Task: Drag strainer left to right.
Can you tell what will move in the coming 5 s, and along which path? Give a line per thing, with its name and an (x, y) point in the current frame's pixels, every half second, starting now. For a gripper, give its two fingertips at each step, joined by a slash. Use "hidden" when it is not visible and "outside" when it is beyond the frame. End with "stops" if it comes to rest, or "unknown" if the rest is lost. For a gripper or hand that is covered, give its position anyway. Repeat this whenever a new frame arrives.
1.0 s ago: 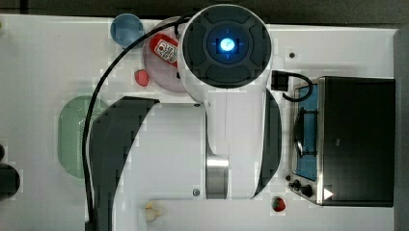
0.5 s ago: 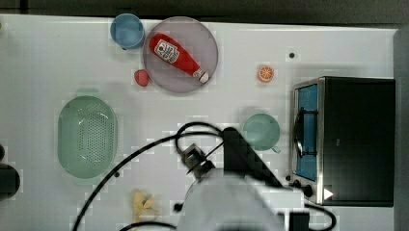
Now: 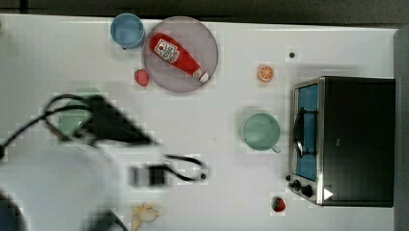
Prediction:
green oval strainer: (88, 137) (88, 137) (88, 137) (88, 137) (97, 141) (111, 141) (131, 142) (167, 138) (194, 140) (212, 138) (217, 138)
gripper: (144, 162)/(109, 131) (88, 180)/(71, 154) (83, 162)/(78, 133) (108, 152)/(108, 126) (121, 155)/(121, 129) (132, 153)/(134, 128) (152, 152)/(153, 126) (185, 151)/(188, 126) (209, 152)/(212, 127) (232, 151)/(235, 126) (242, 150)/(240, 123)

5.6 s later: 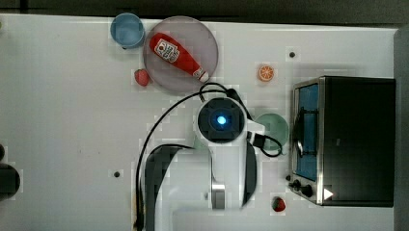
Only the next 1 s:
gripper: (226, 150)/(211, 122) (241, 165)/(216, 128) (238, 191)/(209, 155)

